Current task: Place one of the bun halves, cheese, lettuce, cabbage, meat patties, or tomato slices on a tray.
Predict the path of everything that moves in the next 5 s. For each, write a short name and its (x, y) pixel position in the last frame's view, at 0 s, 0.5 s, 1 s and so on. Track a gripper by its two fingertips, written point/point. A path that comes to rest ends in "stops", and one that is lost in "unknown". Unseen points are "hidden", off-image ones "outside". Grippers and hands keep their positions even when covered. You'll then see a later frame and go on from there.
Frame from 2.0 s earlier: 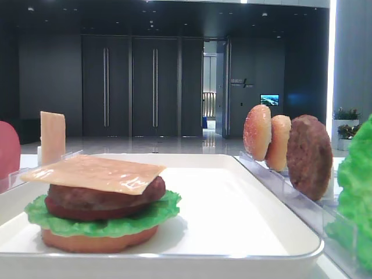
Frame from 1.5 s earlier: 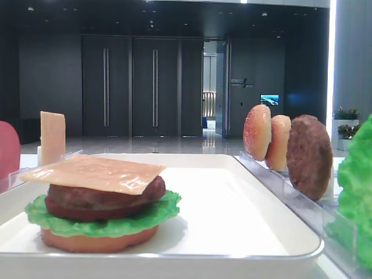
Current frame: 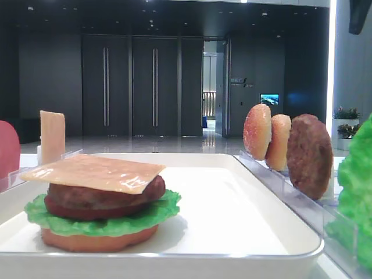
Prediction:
sesame top bun: (257, 133) (257, 133) (257, 133) (257, 133) (257, 133) (257, 133) (257, 132) (256, 131) (248, 92) (243, 37) (249, 12)
robot's right gripper: (358, 35)/outside (279, 36)/(309, 39) (260, 66)/(290, 69) (240, 88)/(270, 92) (236, 103)/(265, 107) (232, 112)/(262, 116) (233, 119)/(260, 123) (245, 122)/(257, 123) (236, 74)/(247, 77) (224, 6)/(236, 11) outside

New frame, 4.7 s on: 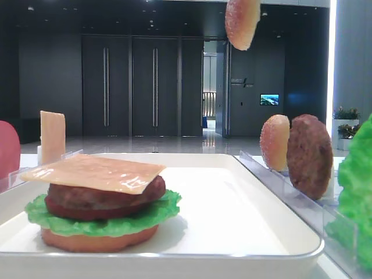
sesame top bun: (242, 19) (248, 8) (166, 8) (100, 29) (72, 76) (77, 91) (82, 106) (86, 121) (78, 129) (72, 146) (81, 158)
robot's right gripper: outside/(246, 3) outside outside outside/(113, 4) (68, 43)/(84, 64) (67, 78)/(84, 97) (84, 81)/(100, 99) (85, 91)/(101, 110) (78, 101)/(94, 120) (76, 110)/(107, 144) (107, 113)/(142, 150)

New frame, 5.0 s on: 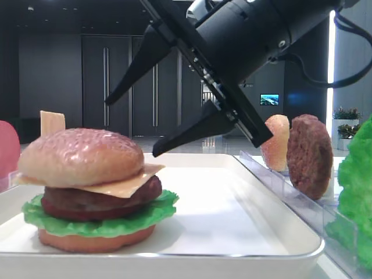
robot's right gripper: (107, 113)/(142, 150) (133, 100)/(174, 137) (165, 63)/(207, 88) (263, 36)/(305, 41) outside outside stops

